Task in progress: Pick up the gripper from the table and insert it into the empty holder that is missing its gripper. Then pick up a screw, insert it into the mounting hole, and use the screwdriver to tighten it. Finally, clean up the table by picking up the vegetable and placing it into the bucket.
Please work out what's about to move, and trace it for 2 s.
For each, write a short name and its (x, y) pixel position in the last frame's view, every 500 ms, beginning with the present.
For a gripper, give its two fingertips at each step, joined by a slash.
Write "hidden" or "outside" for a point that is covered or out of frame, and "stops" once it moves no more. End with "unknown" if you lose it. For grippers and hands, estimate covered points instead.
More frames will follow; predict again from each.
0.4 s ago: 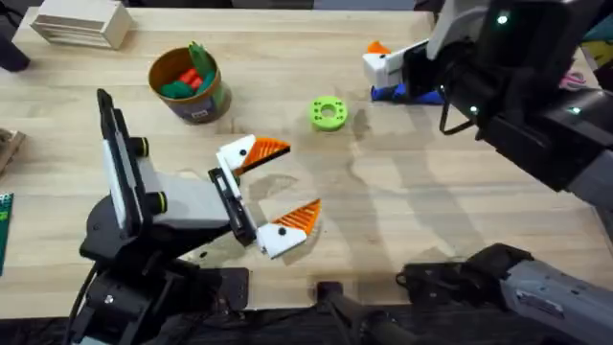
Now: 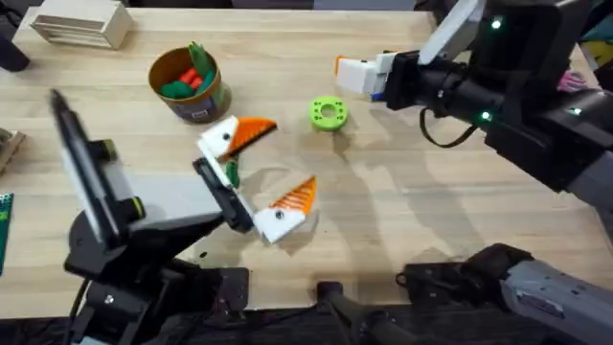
green toy vegetable: (232, 171) (232, 171) (232, 171) (219, 84) (203, 72)
left gripper: (277, 125)/(315, 176) (190, 114)/(253, 128) (207, 167)/(262, 172) (204, 82)/(231, 81) (186, 73)/(207, 66)

